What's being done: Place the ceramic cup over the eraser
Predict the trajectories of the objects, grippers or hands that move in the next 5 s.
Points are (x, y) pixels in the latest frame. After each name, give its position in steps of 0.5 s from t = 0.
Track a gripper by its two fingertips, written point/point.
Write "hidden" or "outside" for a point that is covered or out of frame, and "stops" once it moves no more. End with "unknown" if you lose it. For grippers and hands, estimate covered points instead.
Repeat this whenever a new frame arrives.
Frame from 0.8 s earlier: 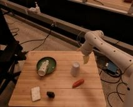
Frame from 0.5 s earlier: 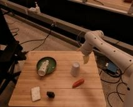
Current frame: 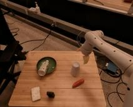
white cup: (75, 69) (75, 69) (75, 69) (75, 69) (75, 69) (75, 69) (75, 69) (76, 66) (77, 62) (75, 62) (72, 67)
robot's right gripper: (86, 64)/(79, 53) (86, 64)/(79, 53) (86, 64)/(79, 53) (86, 64)/(79, 53) (84, 66)/(77, 55) (83, 71)/(75, 61) (80, 73)/(73, 63) (78, 69)/(76, 66) (79, 61)/(79, 61) (77, 60)/(76, 60) (75, 69)/(74, 68)

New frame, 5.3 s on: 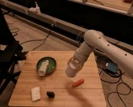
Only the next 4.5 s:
white cup: (72, 69) (70, 74) (64, 79) (55, 85) (50, 89) (48, 90) (51, 91) (51, 92) (49, 94) (51, 93)
robot's right gripper: (75, 69)/(74, 68) (74, 71)/(73, 70) (68, 79)/(67, 78) (57, 85)/(56, 84) (52, 89)/(51, 88) (53, 91)/(46, 88) (60, 93)/(45, 85) (60, 95)/(44, 87) (60, 93)/(44, 85) (65, 86)/(51, 76)

